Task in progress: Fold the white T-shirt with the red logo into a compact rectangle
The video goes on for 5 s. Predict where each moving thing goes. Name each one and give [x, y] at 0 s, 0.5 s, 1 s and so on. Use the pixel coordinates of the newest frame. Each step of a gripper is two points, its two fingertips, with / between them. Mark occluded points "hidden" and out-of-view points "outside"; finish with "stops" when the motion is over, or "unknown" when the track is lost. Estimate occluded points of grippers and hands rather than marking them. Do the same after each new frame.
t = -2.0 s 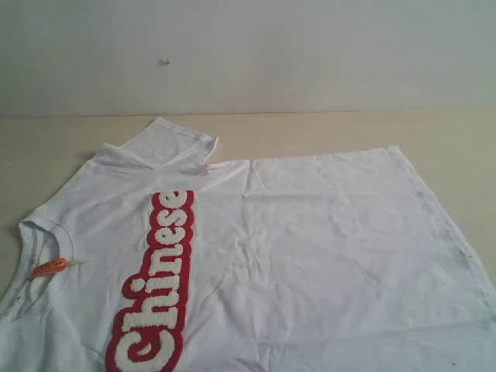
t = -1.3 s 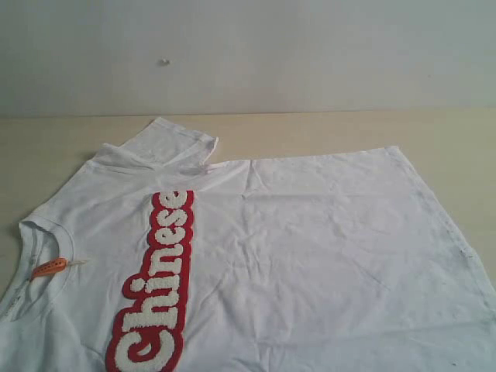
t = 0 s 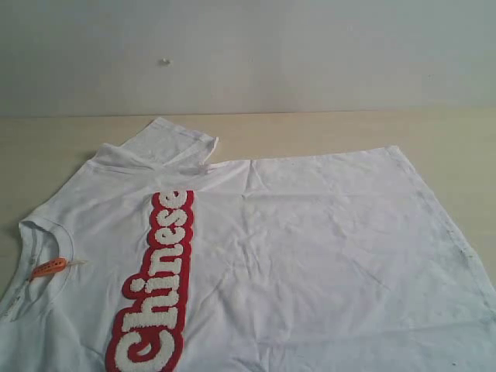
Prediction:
robot's left gripper: outside outside [15, 247]/[3, 299] [22, 258]/[8, 306] [27, 245]/[13, 293] [27, 245]/[14, 292] [29, 251]/[15, 298] stops
robot's right gripper: outside [478, 161]/[482, 155] [449, 244]/[448, 192] [427, 245]/[425, 195] [465, 248]/[452, 197] [458, 261]/[442, 213] [458, 265]/[442, 221] [455, 270]/[441, 228] [454, 272]/[440, 237] [447, 293]/[442, 259] [449, 248]/[451, 200]

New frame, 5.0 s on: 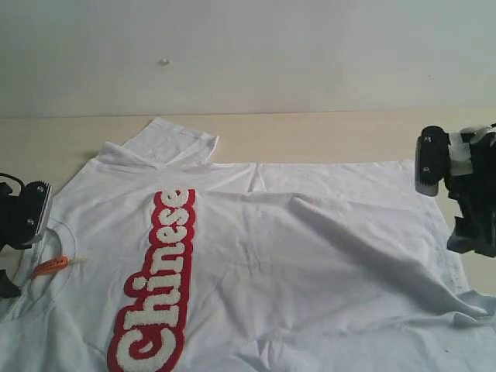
robot's right gripper: [449, 248]/[451, 200] [419, 198]/[419, 197] [402, 177]/[402, 176] [423, 191]/[434, 161] [459, 243]/[452, 207] [446, 216]/[444, 179] [483, 279]/[446, 220] [470, 249]/[436, 190] [466, 258]/[438, 201] [468, 261]/[438, 206] [453, 239]/[430, 183]

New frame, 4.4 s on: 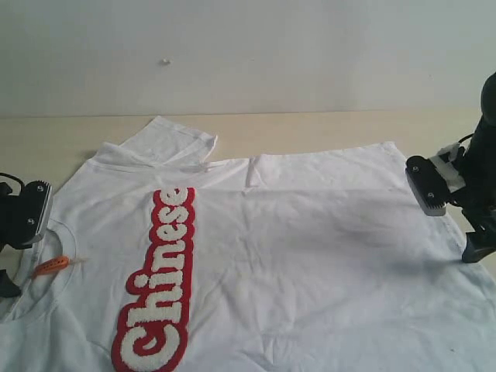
robot's left gripper: [30, 251]/[16, 298] [30, 251]/[16, 298] [30, 251]/[16, 298] [31, 250]/[17, 297] [34, 255]/[17, 300] [31, 274]/[19, 303] [41, 234]/[23, 299] [38, 237]/[25, 297] [46, 244]/[22, 303] stops
robot's right gripper: [468, 261]/[439, 206] [458, 244]/[431, 188] [483, 273]/[435, 223] [478, 273]/[442, 220] [478, 273]/[444, 220] [479, 273]/[444, 220] [479, 273]/[444, 220] [479, 273]/[443, 220] [479, 273]/[442, 220] [479, 273]/[442, 220] [477, 273]/[437, 221]

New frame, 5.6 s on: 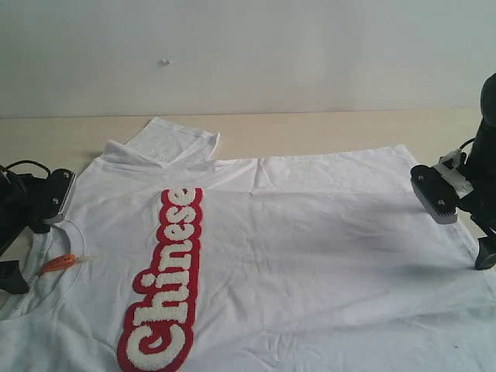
robot's left gripper: [47, 248]/[21, 306] [47, 248]/[21, 306] [47, 246]/[22, 304] [47, 246]/[22, 304] [47, 246]/[22, 304] [47, 246]/[22, 304] [47, 246]/[22, 304] [47, 246]/[22, 304] [36, 276]/[28, 292] [32, 280]/[30, 284] [35, 250]/[34, 254]
robot's right gripper: [477, 273]/[439, 221] [474, 274]/[444, 221] [474, 275]/[445, 221] [461, 249]/[459, 244] [461, 249]/[459, 244] [461, 249]/[459, 245] [461, 249]/[459, 245] [461, 249]/[459, 245] [461, 249]/[459, 244] [462, 249]/[460, 244] [459, 242]/[457, 237]

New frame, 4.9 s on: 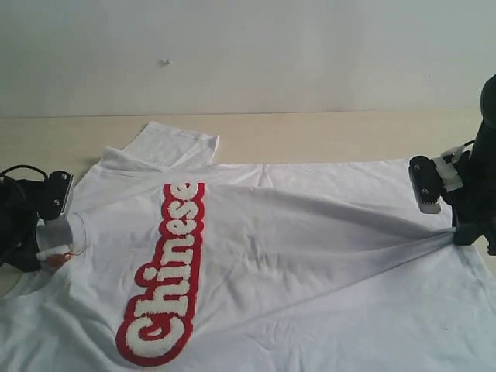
white T-shirt with red logo: [250, 260] [244, 246] [227, 183] [212, 143] [212, 214] [202, 133] [206, 179] [208, 227] [199, 220] [195, 175] [192, 169]
robot's left gripper: [34, 264]/[33, 267] [15, 187]/[15, 190] outside outside outside outside outside outside outside [24, 124]/[26, 126] [7, 113]/[9, 116]
robot's right gripper: [460, 243]/[459, 238] [457, 187]/[457, 182] outside outside outside outside outside outside [445, 174]/[449, 170] [394, 107]/[398, 102] [409, 108]/[412, 104]

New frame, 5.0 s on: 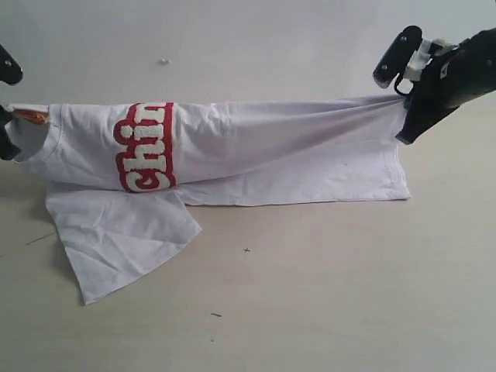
white T-shirt with red logo: [192, 169] [188, 202] [193, 204] [197, 206] [209, 131] [213, 106] [212, 113] [211, 120] [200, 173] [191, 203] [184, 195]
robot's left gripper: [4, 114]/[6, 117] outside outside outside outside outside outside outside outside outside outside
robot's right gripper: [412, 108]/[415, 103] [416, 151]/[420, 148] [472, 93]/[477, 89] [451, 120]/[457, 118] outside outside outside outside outside [429, 148]/[434, 145] [392, 116]/[401, 107]

